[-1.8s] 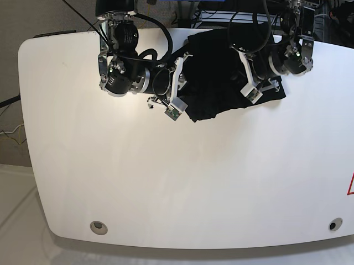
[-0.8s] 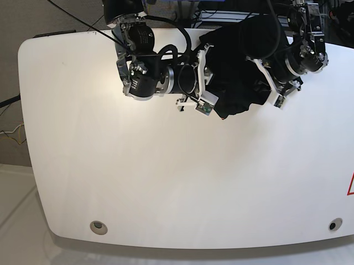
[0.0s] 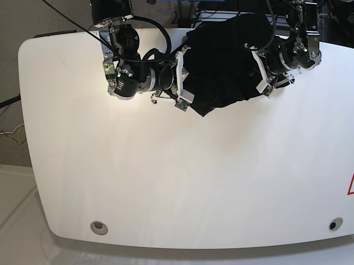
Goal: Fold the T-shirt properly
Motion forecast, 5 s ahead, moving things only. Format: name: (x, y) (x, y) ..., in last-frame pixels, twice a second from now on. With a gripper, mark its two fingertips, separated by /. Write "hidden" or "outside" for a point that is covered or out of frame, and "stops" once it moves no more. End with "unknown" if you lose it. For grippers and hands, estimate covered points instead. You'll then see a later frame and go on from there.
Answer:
black T-shirt with orange print: (230, 64) (230, 64) (230, 64) (230, 65) (230, 65) (230, 65) (230, 70) (226, 78) (217, 87) (213, 90) (218, 91)
robot's left gripper: (250, 75)/(248, 75) (251, 77)/(250, 76) (252, 85)/(251, 84) (252, 83)/(250, 83) (250, 60)/(250, 60) (252, 53)/(252, 53) (257, 64)/(256, 64) (258, 79)/(258, 79) (244, 93)/(244, 93) (240, 101)/(240, 100) (242, 110)/(242, 110)
robot's right gripper: (201, 76)/(198, 79) (201, 78)/(199, 81) (202, 80)/(200, 83) (203, 81)/(201, 84) (202, 81)/(200, 84) (202, 81)/(200, 84) (202, 80)/(200, 83) (200, 83)/(198, 86) (195, 88)/(192, 91) (195, 88)/(193, 91) (201, 93)/(199, 96)

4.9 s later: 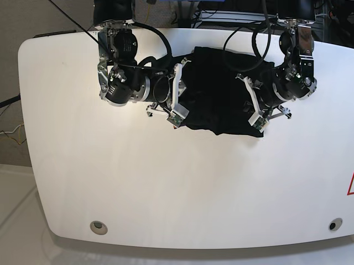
black T-shirt with orange print: (217, 91) (222, 91) (230, 92) (240, 93) (247, 91) (251, 89) (251, 89) (251, 89) (244, 90) (236, 93) (229, 94)
robot's left gripper: (243, 110)/(243, 110) (253, 120)/(253, 119) (284, 129)/(284, 128) (297, 122)/(297, 122) (295, 112)/(295, 112) (295, 112)/(294, 112) (297, 111)/(297, 111) (311, 96)/(310, 96) (296, 84)/(296, 84) (279, 94)/(279, 94) (272, 97)/(272, 97)
robot's right gripper: (199, 92)/(197, 95) (201, 94)/(198, 97) (209, 101)/(206, 104) (218, 108)/(215, 111) (229, 104)/(227, 107) (231, 100)/(228, 104) (231, 97)/(229, 101) (230, 97)/(228, 100) (230, 97)/(227, 100) (223, 96)/(221, 99) (231, 98)/(229, 102)

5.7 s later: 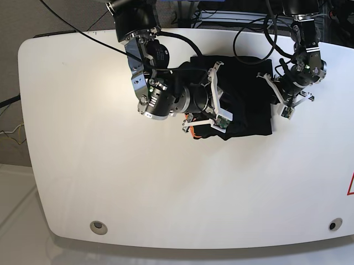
robot's left gripper: (267, 98)/(267, 98) (264, 96)/(264, 96) (262, 96)/(262, 96) (262, 96)/(262, 96) (263, 95)/(263, 95) (276, 105)/(276, 105) (295, 120)/(295, 120) (296, 131)/(296, 131) (290, 131)/(290, 130) stops
robot's right gripper: (230, 99)/(228, 103) (231, 101)/(229, 104) (243, 91)/(241, 96) (245, 89)/(238, 102) (244, 94)/(237, 107) (234, 111)/(225, 123) (229, 110)/(222, 118) (202, 106)/(201, 107) (192, 96)/(191, 97) (187, 86)/(186, 87) (193, 79)/(193, 79)

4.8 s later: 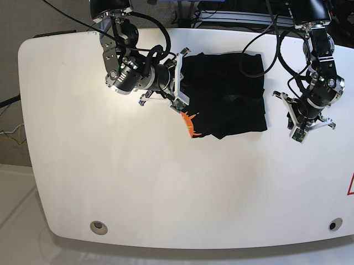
robot's left gripper: (290, 129)/(290, 129) (291, 129)/(291, 129) (290, 127)/(290, 127) (290, 127)/(290, 127) (291, 132)/(291, 132) (285, 142)/(285, 141) (254, 132)/(254, 132) (241, 123)/(241, 123) (230, 113)/(230, 113) (215, 105)/(215, 104) (208, 93)/(208, 93)
robot's right gripper: (187, 83)/(187, 84) (198, 78)/(197, 79) (220, 78)/(220, 79) (235, 70)/(234, 70) (246, 72)/(246, 73) (207, 107)/(206, 108) (180, 117)/(179, 117) (183, 122)/(183, 122) (187, 126)/(186, 126) (178, 127)/(177, 127) (178, 127)/(177, 128)

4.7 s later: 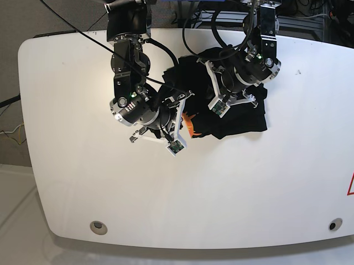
black T-shirt with orange print: (218, 92) (218, 91) (219, 90) (219, 90) (219, 90) (219, 90) (215, 94) (203, 94) (198, 91) stops
robot's left gripper: (207, 99)/(207, 99) (215, 85)/(215, 85) (226, 78)/(226, 78) (226, 77)/(226, 77) (226, 75)/(225, 75) (228, 76)/(228, 75) (242, 91)/(242, 91) (245, 109)/(244, 108) (238, 112)/(238, 112) (242, 138)/(242, 137) (246, 130)/(246, 130)
robot's right gripper: (178, 127)/(178, 127) (178, 127)/(177, 127) (188, 124)/(187, 125) (204, 123)/(204, 123) (207, 119)/(206, 119) (206, 112)/(206, 112) (197, 108)/(197, 108) (171, 104)/(171, 104) (169, 97)/(169, 98) (166, 112)/(166, 113) (163, 128)/(163, 129)

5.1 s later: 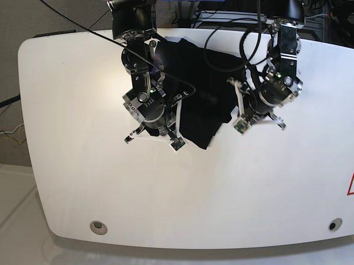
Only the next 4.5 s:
black T-shirt with orange print: (196, 89) (196, 89) (196, 89) (196, 89) (196, 89) (196, 89) (193, 89) (189, 91) stops
robot's left gripper: (240, 120)/(240, 120) (215, 97)/(215, 97) (208, 88)/(208, 88) (200, 76)/(200, 76) (199, 74)/(199, 74) (208, 84)/(208, 84) (212, 86)/(212, 86) (205, 81)/(205, 81) (204, 81)/(204, 81) (208, 82)/(208, 82)
robot's right gripper: (164, 129)/(163, 129) (164, 125)/(163, 125) (170, 134)/(170, 134) (185, 133)/(185, 133) (187, 124)/(186, 125) (187, 124)/(186, 124) (181, 121)/(180, 121) (179, 120)/(178, 121) (179, 120)/(178, 120) (176, 120)/(175, 120)

